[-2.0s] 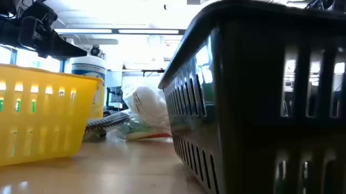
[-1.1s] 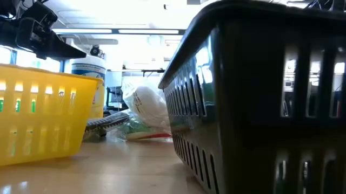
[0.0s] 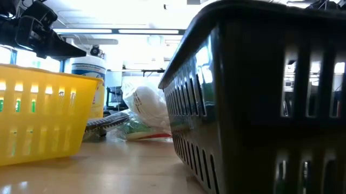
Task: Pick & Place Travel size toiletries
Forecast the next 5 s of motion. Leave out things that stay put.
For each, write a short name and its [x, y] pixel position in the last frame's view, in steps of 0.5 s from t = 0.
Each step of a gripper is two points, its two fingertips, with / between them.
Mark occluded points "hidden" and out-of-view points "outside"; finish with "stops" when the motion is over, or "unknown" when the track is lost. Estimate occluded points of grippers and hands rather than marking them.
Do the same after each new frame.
small white and blue toiletry: hidden hidden hidden hidden hidden hidden hidden hidden [158, 51] [197, 4] hidden
robot's left gripper: [86, 54]/[86, 54] [86, 53]/[86, 53] [88, 47]/[88, 47] [88, 47]/[88, 47] stops
robot's right gripper: [263, 52]/[263, 52] [254, 65]/[254, 65] [223, 41]/[223, 42] [176, 77]/[176, 77] [161, 110]/[163, 109] [160, 128]/[163, 127] [160, 136]/[163, 134] [155, 131]/[155, 131] [141, 80]/[142, 81] outside outside

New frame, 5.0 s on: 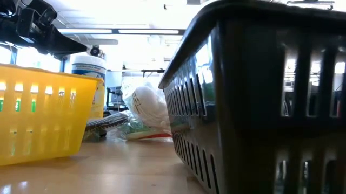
robot's right gripper: outside outside [269, 8]/[267, 12] [260, 9]/[258, 12] [202, 15]/[203, 17] [162, 47]/[164, 49] [154, 76]/[156, 77] [152, 91]/[154, 92] [152, 94]/[154, 95] [150, 94]/[154, 96] [148, 83]/[152, 85]

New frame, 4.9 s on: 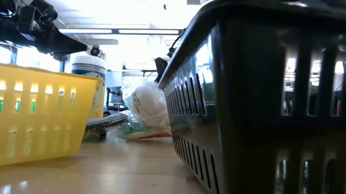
robot's left gripper: [87, 49]/[87, 49] [87, 49]/[87, 49] [86, 54]/[86, 54] [86, 53]/[86, 53] [85, 57]/[85, 57] [86, 59]/[86, 59] [86, 60]/[86, 60] [89, 58]/[89, 58] [128, 58]/[128, 57] [134, 96]/[118, 94] [133, 120]/[114, 122]
robot's right gripper: [150, 91]/[154, 93] [142, 9]/[142, 10] outside outside [252, 17]/[252, 17] outside [249, 11]/[249, 11] [244, 27]/[244, 28] [249, 6]/[249, 7] [246, 18]/[246, 18] [246, 20]/[246, 20]

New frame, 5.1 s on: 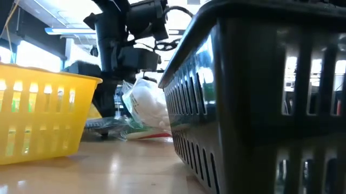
green deodorant stick: [135, 126] [135, 126] [134, 126] [131, 110] [127, 66] [104, 27] [65, 19] [42, 58] hidden hidden hidden
robot's left gripper: [132, 125]/[114, 128] [132, 129]/[115, 131] [132, 128]/[118, 130] [131, 110]/[119, 112] [124, 72]/[113, 71] [102, 38]/[91, 33] [65, 33]/[60, 23] [39, 67]/[40, 60] [35, 83]/[41, 79] [27, 92]/[32, 90] [26, 93]/[32, 91]
robot's right gripper: [246, 20]/[246, 20] [246, 21]/[246, 22] [245, 24]/[245, 24] [245, 24]/[245, 24] [245, 24]/[245, 24] [245, 25]/[245, 25] [245, 28]/[245, 28] stops

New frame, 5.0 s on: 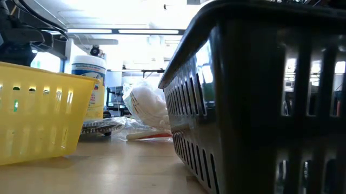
robot's left gripper: [26, 93]/[32, 91] [25, 99]/[31, 99] [33, 99]/[39, 98] [32, 100]/[39, 100] [26, 104]/[32, 105] [25, 104]/[34, 105] [41, 84]/[42, 85] [82, 4]/[79, 4] [106, 4]/[106, 4] [110, 47]/[110, 47] [96, 32]/[96, 32]
robot's right gripper: [244, 31]/[244, 31] [244, 31]/[244, 31] [244, 32]/[244, 32] [244, 32]/[244, 32] [243, 33]/[243, 33] [243, 33]/[243, 33] [243, 34]/[243, 34] [243, 36]/[243, 37] [243, 37]/[243, 37] [240, 33]/[240, 33] [252, 29]/[252, 29]

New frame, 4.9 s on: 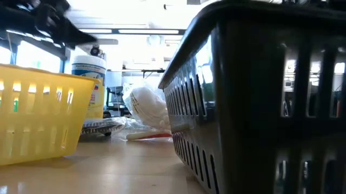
robot's left gripper: [97, 38]/[97, 38] [94, 52]/[94, 52] [94, 59]/[94, 59] [96, 65]/[96, 65] [95, 67]/[95, 67] [97, 64]/[97, 64] [97, 62]/[97, 62] [98, 59]/[98, 59] [96, 65]/[96, 65] [92, 62]/[92, 62] [94, 51]/[94, 51]
robot's right gripper: [247, 29]/[247, 29] [257, 29]/[257, 29] [254, 36]/[254, 36] [255, 44]/[255, 44] [231, 44]/[231, 44] [199, 50]/[199, 50] [188, 50]/[187, 50] [135, 59]/[138, 63] [133, 28]/[135, 35] [200, 3]/[200, 3] [224, 29]/[224, 29]

